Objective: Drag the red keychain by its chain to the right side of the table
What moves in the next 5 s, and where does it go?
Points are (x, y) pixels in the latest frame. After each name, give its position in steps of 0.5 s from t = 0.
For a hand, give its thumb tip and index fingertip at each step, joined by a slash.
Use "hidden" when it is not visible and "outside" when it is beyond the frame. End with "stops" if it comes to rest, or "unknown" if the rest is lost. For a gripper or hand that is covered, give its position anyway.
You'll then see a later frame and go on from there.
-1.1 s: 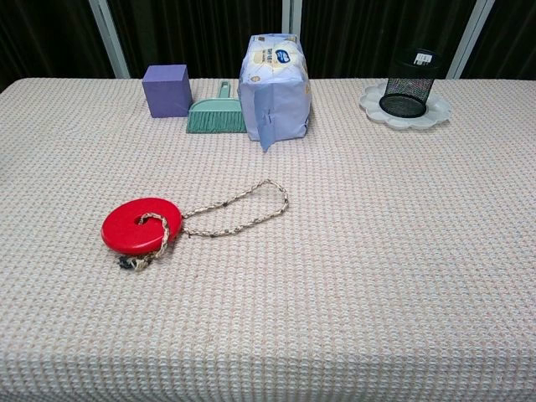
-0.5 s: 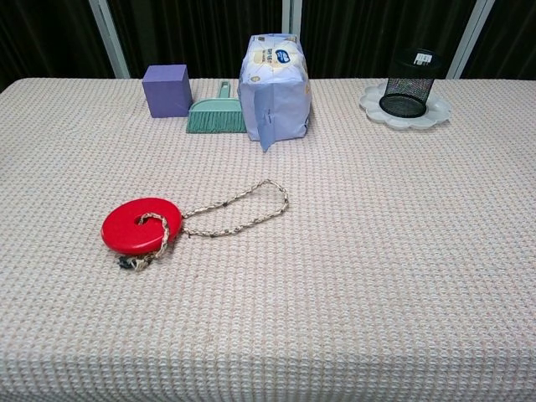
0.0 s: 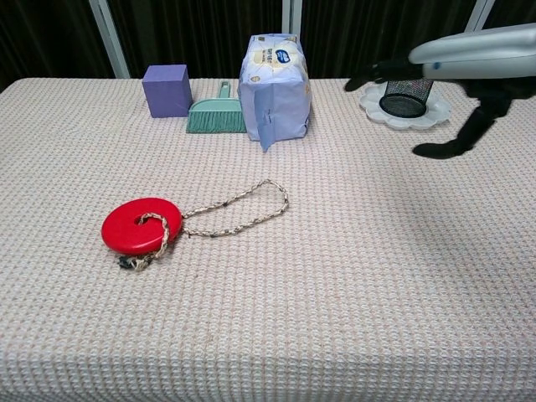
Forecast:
red disc keychain with braided cord: (156, 227) (156, 227) (156, 227) (156, 227) (156, 227) (156, 228) (159, 227) (170, 224) (234, 215) (329, 203) (436, 203)
five-fingered robot hand: (414, 151)/(346, 88) (313, 188)/(255, 150) (289, 217)/(248, 192) (294, 225)/(262, 207) (299, 229)/(269, 213) (300, 228)/(298, 226) (298, 217)/(307, 215) (297, 194)/(315, 190) outside outside outside

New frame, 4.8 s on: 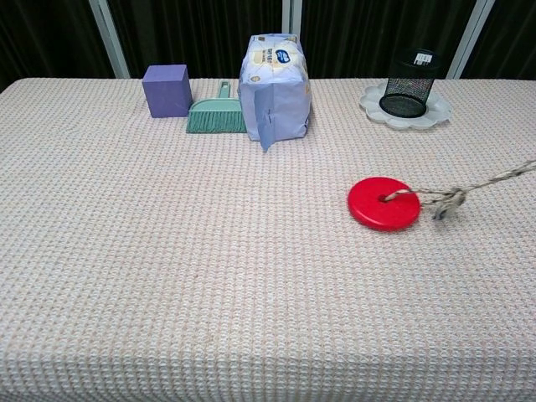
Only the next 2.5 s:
red disc keychain with braided cord: (397, 202) (494, 204) (523, 205) stops

